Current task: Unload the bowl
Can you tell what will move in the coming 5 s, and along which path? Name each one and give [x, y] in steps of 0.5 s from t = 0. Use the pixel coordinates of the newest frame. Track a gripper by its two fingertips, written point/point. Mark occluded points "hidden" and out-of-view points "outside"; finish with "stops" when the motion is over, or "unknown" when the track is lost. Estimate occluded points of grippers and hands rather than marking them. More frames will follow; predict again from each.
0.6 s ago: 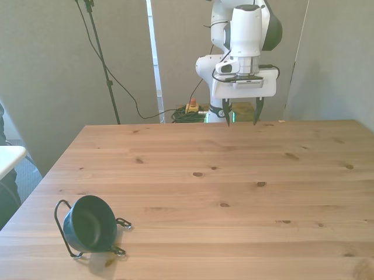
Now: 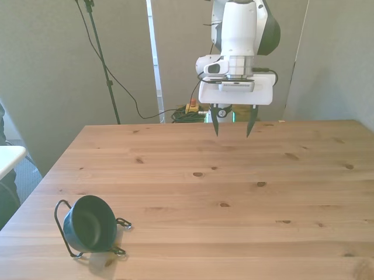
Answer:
dark blue bowl: [90, 225] [90, 225] [90, 225] [90, 225] [90, 225] [90, 225] [90, 225] [92, 222] [96, 220] [99, 217] [130, 207]
gripper: [218, 134]/[246, 135] [182, 151]/[213, 161] [145, 170]/[174, 188] [100, 187]/[123, 213] [83, 187]/[103, 214] [78, 188]/[97, 215] [79, 189]/[97, 215] [81, 196]/[91, 210] [81, 200]/[83, 203] [85, 196]/[85, 196] [151, 182]/[151, 182]

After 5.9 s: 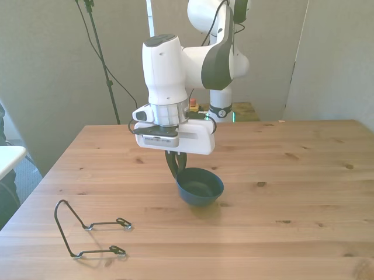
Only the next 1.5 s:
dark blue bowl: [200, 187] [199, 190] [198, 193] [196, 197]
gripper: [179, 178]/[179, 178] [178, 187]/[178, 187] [177, 188]/[177, 188] [168, 179]/[178, 181]

